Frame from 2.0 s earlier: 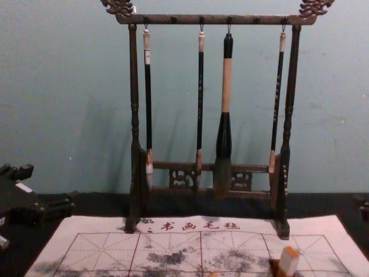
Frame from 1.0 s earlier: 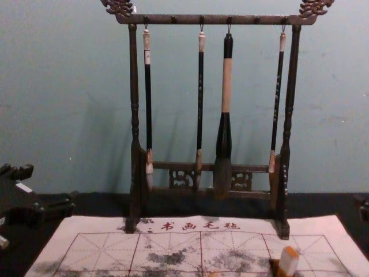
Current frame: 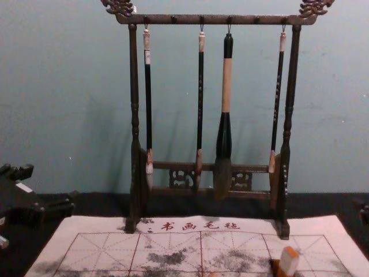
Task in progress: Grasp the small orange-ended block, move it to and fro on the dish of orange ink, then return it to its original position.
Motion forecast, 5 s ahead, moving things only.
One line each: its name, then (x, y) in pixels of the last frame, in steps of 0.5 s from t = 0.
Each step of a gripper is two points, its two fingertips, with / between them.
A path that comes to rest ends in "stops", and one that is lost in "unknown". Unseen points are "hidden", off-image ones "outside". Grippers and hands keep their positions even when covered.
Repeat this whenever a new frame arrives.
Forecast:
small white block with orange ends: (286, 268) (286, 268) (286, 268) (286, 268) (286, 268) (286, 268) (286, 268) (286, 268) (287, 268) (287, 260) (272, 247)
robot's right gripper: (359, 202)/outside (341, 249)/outside outside/(346, 263) (273, 270)/(314, 250) (265, 264)/(306, 244) (261, 269)/(302, 249) (261, 268)/(302, 249) (268, 263)/(293, 251) (281, 259)/(286, 257) (279, 252)/(285, 250) (292, 217)/(297, 214)

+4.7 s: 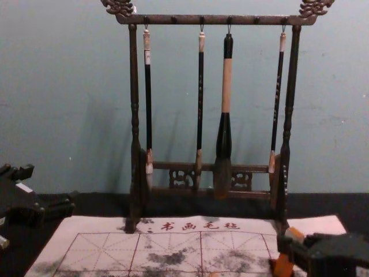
small white block with orange ends: (288, 254) (262, 242) (235, 230) (218, 228) (213, 243) (208, 257) (206, 262) (206, 263) (210, 267) (213, 267) (215, 269)
robot's right gripper: (284, 240)/(289, 238) (291, 195)/(296, 192) (241, 197)/(245, 193) (206, 216)/(209, 213) (199, 241)/(203, 237) (199, 253)/(203, 249) (196, 255)/(200, 250) (199, 255)/(202, 250) (202, 261)/(205, 256) (206, 261)/(210, 256) (209, 261)/(212, 256)

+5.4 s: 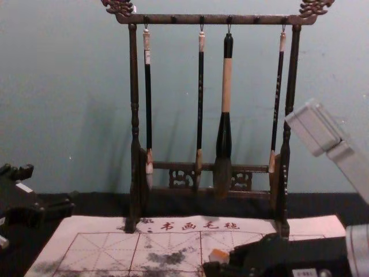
small white block with orange ends: (216, 271) (204, 274) (197, 270) (206, 267) (218, 268) (223, 270) (216, 272) (207, 274) (200, 270) (212, 267) (213, 269)
robot's right gripper: (209, 267)/(213, 262) (196, 273)/(200, 268) (187, 266)/(191, 261) (198, 260)/(202, 256) (213, 266)/(217, 262) (219, 264)/(223, 259) (213, 273)/(216, 268) (200, 276)/(204, 271) (189, 266)/(193, 262) (205, 259)/(209, 254) (216, 267)/(220, 262)

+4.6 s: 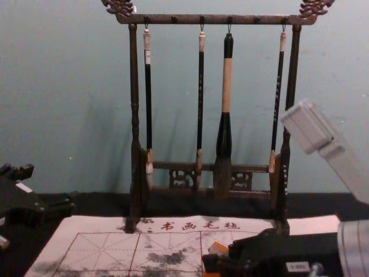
small white block with orange ends: (215, 266) (212, 270) (210, 273) (209, 274) (210, 271) (212, 268) (223, 262) (247, 250) (272, 238) (289, 237) (298, 243)
robot's right gripper: (208, 259)/(212, 255) (217, 268)/(221, 263) (209, 274)/(213, 269) (194, 274)/(198, 269) (189, 265)/(193, 260) (201, 260)/(205, 256) (207, 259)/(211, 255) (215, 229)/(219, 225) (261, 218)/(265, 214) (289, 218)/(293, 215) (293, 229)/(298, 226)

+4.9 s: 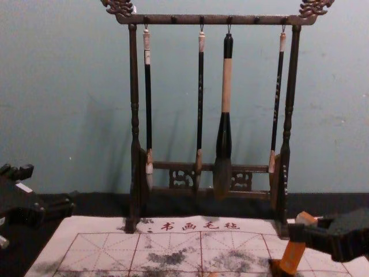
small white block with orange ends: (298, 243) (296, 244) (293, 247) (289, 253) (287, 259) (284, 265) (286, 268) (289, 272) (290, 274) stops
robot's right gripper: (294, 228)/(298, 225) (292, 230)/(297, 228) (290, 233)/(295, 230) (284, 241)/(289, 238) (277, 249)/(282, 246) (278, 257)/(283, 254) (278, 259)/(283, 255) (267, 264)/(288, 248) (261, 269)/(295, 243) (285, 206)/(325, 181) (309, 234)/(353, 210)

